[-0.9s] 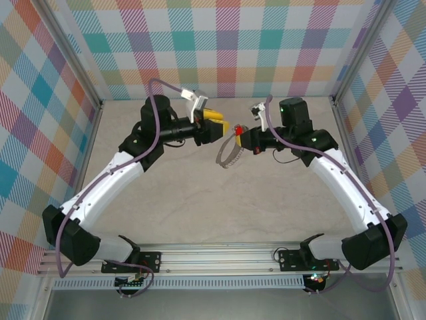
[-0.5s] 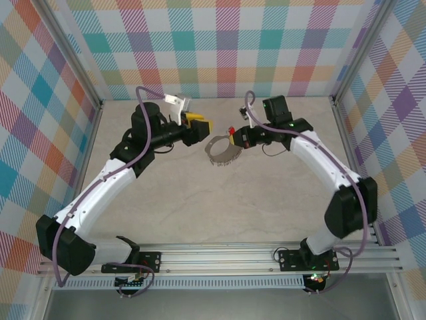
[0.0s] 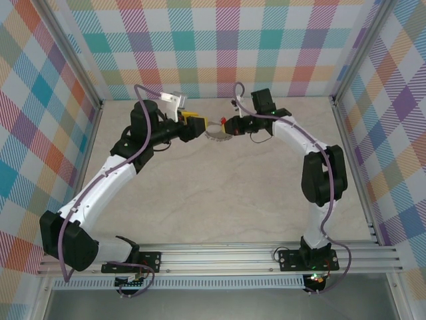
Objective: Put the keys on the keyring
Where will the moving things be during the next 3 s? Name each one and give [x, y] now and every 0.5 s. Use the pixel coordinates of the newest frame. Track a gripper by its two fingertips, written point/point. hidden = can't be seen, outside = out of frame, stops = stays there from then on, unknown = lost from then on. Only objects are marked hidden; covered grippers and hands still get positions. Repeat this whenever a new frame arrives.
metal keyring plate with red-tagged key: [218, 131] [208, 155] [209, 158] stops
robot's left gripper: [197, 116]/[206, 119] [194, 128]/[203, 131] [193, 132]/[202, 134] [186, 133]/[201, 138] [150, 138]/[175, 141] [125, 161]/[150, 159] [139, 164]/[161, 163]
robot's right gripper: [222, 130]/[222, 130] [214, 174]/[214, 174] [211, 184]/[213, 184] [222, 183]/[238, 181] [277, 150]/[302, 155] [288, 162]/[312, 165] [280, 158]/[302, 158]

